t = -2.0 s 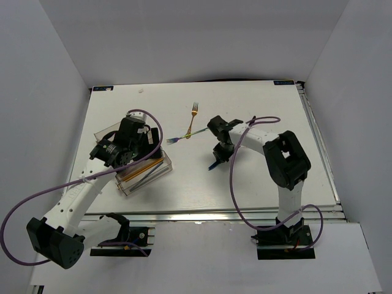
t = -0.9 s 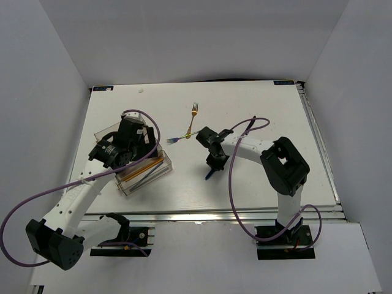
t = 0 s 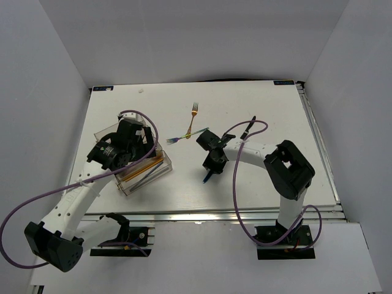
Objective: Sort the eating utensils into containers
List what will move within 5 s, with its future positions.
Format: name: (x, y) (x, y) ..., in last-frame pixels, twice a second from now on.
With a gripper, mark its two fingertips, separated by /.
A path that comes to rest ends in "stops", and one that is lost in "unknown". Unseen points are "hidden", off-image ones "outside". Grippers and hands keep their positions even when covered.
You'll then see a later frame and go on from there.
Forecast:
blue knife: (216, 165) (212, 166) (212, 167) (212, 168) (210, 165) (206, 159) (172, 142) (150, 135) (151, 138) (149, 141) (143, 137)
robot's left gripper: (130, 154)/(152, 150) (128, 155)/(150, 151) (125, 155)/(147, 151) (118, 149)/(141, 144) (110, 151)/(134, 145) (106, 152)/(129, 142) (103, 155)/(125, 143) (124, 155)/(142, 143) (138, 134)/(152, 123) (147, 128)/(147, 128) (123, 129)/(123, 129)
robot's right gripper: (209, 171)/(215, 174) (207, 174)/(211, 176) (207, 177)/(211, 180) (208, 180)/(211, 181) (211, 178)/(214, 178) (209, 171)/(212, 171) (170, 146)/(172, 144) (162, 147)/(164, 145) (160, 152)/(162, 150) (161, 153)/(164, 151) (204, 130)/(223, 128)

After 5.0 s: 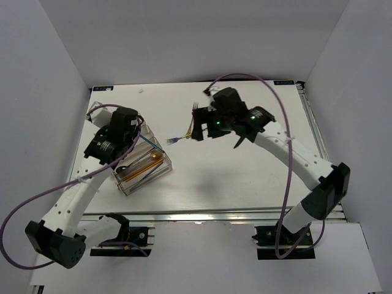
blue knife: (143, 137) (129, 136) (130, 143) (130, 146) stops
robot's left gripper: (130, 126)/(130, 126) (113, 137)/(113, 137) (116, 144)/(116, 144) (113, 141)/(113, 141) (113, 140)/(112, 140) (115, 145)/(111, 133) (111, 115)/(113, 94) (116, 132)/(134, 119) (118, 139)/(137, 128) (117, 141)/(136, 131) (121, 146)/(140, 136)
robot's right gripper: (191, 136)/(209, 132) (214, 145)/(233, 143) (213, 150)/(232, 148) (213, 155)/(232, 152) (213, 155)/(231, 153) (212, 154)/(231, 152) (226, 136)/(245, 139) (240, 127)/(254, 131) (246, 124)/(255, 128) (251, 126)/(253, 127) (248, 135)/(250, 135)

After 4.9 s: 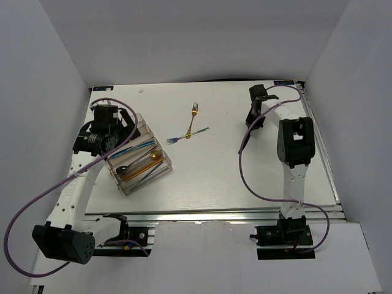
black knife: (247, 135) (244, 145) (218, 152) (200, 156) (194, 149) (184, 144) (130, 134) (125, 136) (129, 144) (132, 148) (133, 149)
robot's left gripper: (117, 143)/(136, 133) (128, 145)/(146, 135) (165, 134)/(177, 123) (177, 132)/(186, 122) (188, 133)/(192, 128) (161, 126)/(162, 125) (107, 135)/(107, 133) (108, 143)/(107, 142) (111, 153)/(106, 143) (135, 96)/(144, 79) (184, 108)/(201, 106)
robot's right gripper: (250, 128)/(252, 129) (244, 137)/(247, 137) (212, 141)/(214, 141) (192, 144)/(194, 144) (186, 135)/(188, 135) (189, 129)/(205, 127) (209, 130)/(227, 129) (207, 137)/(224, 135) (206, 139)/(223, 138) (213, 135)/(231, 137) (227, 151)/(245, 153)

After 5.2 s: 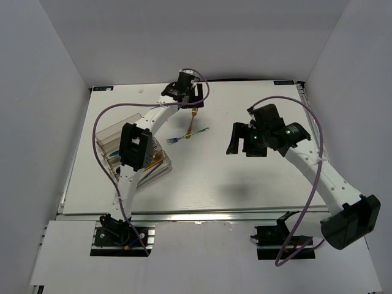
gold fork: (192, 120) (192, 120) (189, 118) (181, 114) (167, 102) (129, 113) (117, 118) (113, 121) (118, 127) (124, 134) (124, 134)
iridescent fork: (187, 135) (187, 135) (187, 134) (186, 131) (181, 127) stops
robot's left gripper: (184, 106)/(201, 105) (185, 120)/(196, 121) (190, 119)/(190, 119) (177, 109)/(177, 109) (162, 92)/(162, 92) (122, 110)/(122, 110) (108, 120)/(108, 120) (113, 124)/(113, 123) (117, 129)/(115, 125) (124, 109)/(123, 93) (165, 106)/(176, 93)

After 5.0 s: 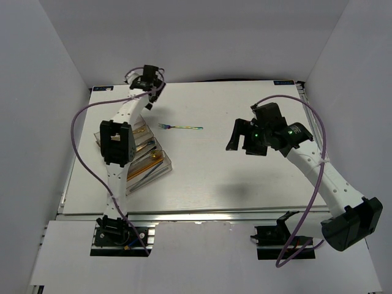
iridescent fork: (181, 127) (181, 127) (181, 127) (181, 127) (181, 127) (182, 131) (192, 137) (189, 139) (187, 140) (152, 122) (126, 118)
robot's left gripper: (151, 103)/(160, 89) (179, 108)/(193, 96) (111, 113)/(127, 94) (125, 143)/(144, 131) (132, 153)/(151, 143) (134, 155)/(154, 146) (150, 151)/(165, 140) (170, 138)/(180, 125) (178, 129)/(178, 129) (124, 112)/(124, 112) (102, 128)/(102, 128)
robot's right gripper: (227, 148)/(246, 152) (227, 147)/(246, 151) (200, 120)/(216, 120) (183, 131)/(192, 120) (180, 134)/(186, 123) (183, 132)/(183, 132) (194, 139)/(194, 139) (189, 138)/(189, 138) (186, 141)/(186, 141) (214, 121)/(231, 119) (224, 133)/(241, 131)

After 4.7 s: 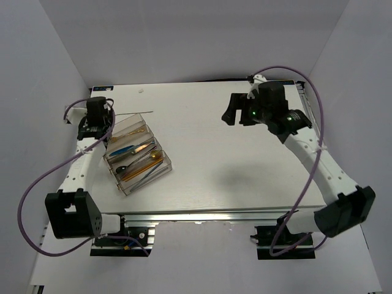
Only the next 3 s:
iridescent fork: (128, 114) (125, 121) (121, 127) (126, 137) stops
robot's left gripper: (109, 114)/(109, 114) (102, 129)/(102, 129) (104, 133)/(104, 132) (104, 144)/(102, 128) (94, 107)/(104, 88) (83, 161)/(103, 146) (17, 185)/(46, 165)
robot's right gripper: (222, 118)/(240, 117) (224, 134)/(241, 132) (219, 139)/(235, 136) (217, 140)/(233, 137) (221, 132)/(239, 129) (254, 140)/(276, 139) (281, 146)/(306, 145)

